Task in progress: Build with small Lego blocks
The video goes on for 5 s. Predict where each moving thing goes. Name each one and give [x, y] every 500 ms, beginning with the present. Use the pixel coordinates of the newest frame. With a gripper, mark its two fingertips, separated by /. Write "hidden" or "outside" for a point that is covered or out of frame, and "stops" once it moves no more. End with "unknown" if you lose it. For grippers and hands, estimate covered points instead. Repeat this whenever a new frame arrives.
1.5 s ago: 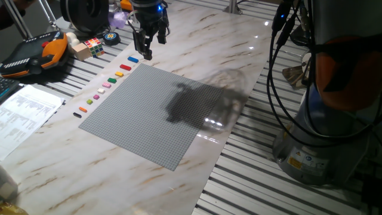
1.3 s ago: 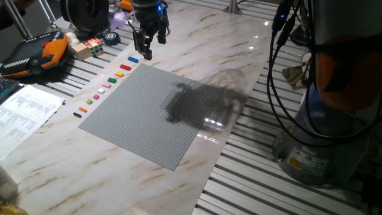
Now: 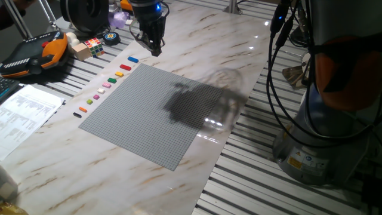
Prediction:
gripper: [156, 53]/[156, 53] [157, 55]/[157, 54] [160, 59]/[160, 59] [159, 62]/[160, 62] [160, 63]/[160, 63] [158, 60]/[159, 60] [158, 60]/[158, 60] [158, 60]/[158, 60] [157, 60]/[157, 60] [152, 60]/[152, 60] [150, 61]/[150, 61]

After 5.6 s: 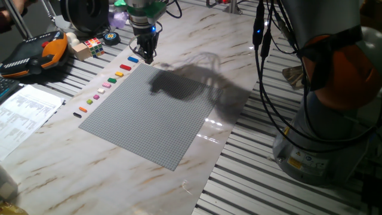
gripper: [150, 61]/[150, 61] [149, 63]/[149, 63] [149, 63]/[149, 63] [149, 63]/[149, 63] [147, 60]/[147, 60] [143, 60]/[143, 60] [141, 59]/[141, 59] [141, 59]/[141, 59] [141, 59]/[141, 59] [140, 58]/[141, 58] [135, 59]/[141, 54]

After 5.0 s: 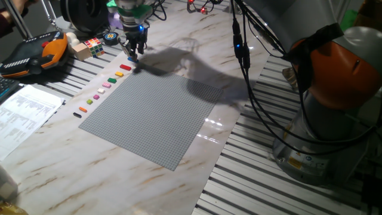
blue Lego brick: [133, 60] [133, 60] [133, 60] [133, 60] [133, 60] [133, 60] [135, 59] [138, 58] [141, 62] [144, 67] [145, 68]
gripper: [135, 59]/[141, 54] [133, 60]/[139, 55] [133, 61]/[138, 56] [132, 62]/[137, 57] [132, 62]/[137, 57] [133, 62]/[137, 58] [134, 61]/[136, 59] [136, 59]/[138, 57] [142, 62]/[144, 60] [145, 66]/[147, 64] [146, 68]/[148, 66]

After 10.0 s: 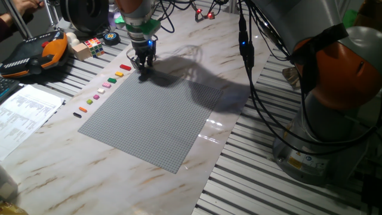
gripper: [144, 73]/[151, 66] [144, 72]/[151, 65] [144, 72]/[151, 65] [144, 70]/[151, 63] [145, 68]/[150, 62] [145, 67]/[149, 63] [145, 68]/[149, 64] [146, 68]/[150, 64] [146, 65]/[149, 61] [145, 63]/[149, 59] [143, 55]/[143, 55]

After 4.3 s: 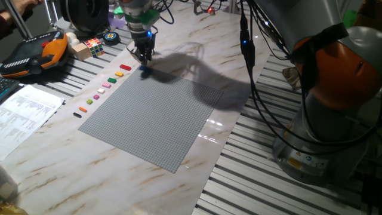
gripper: [145, 64]/[149, 60] [143, 59]/[146, 56] [140, 59]/[140, 59] [138, 61]/[138, 61] [133, 64]/[138, 59] [130, 68]/[137, 61] [129, 70]/[135, 64] [128, 70]/[134, 64] [128, 70]/[135, 64] [127, 70]/[134, 63] [125, 69]/[132, 62]

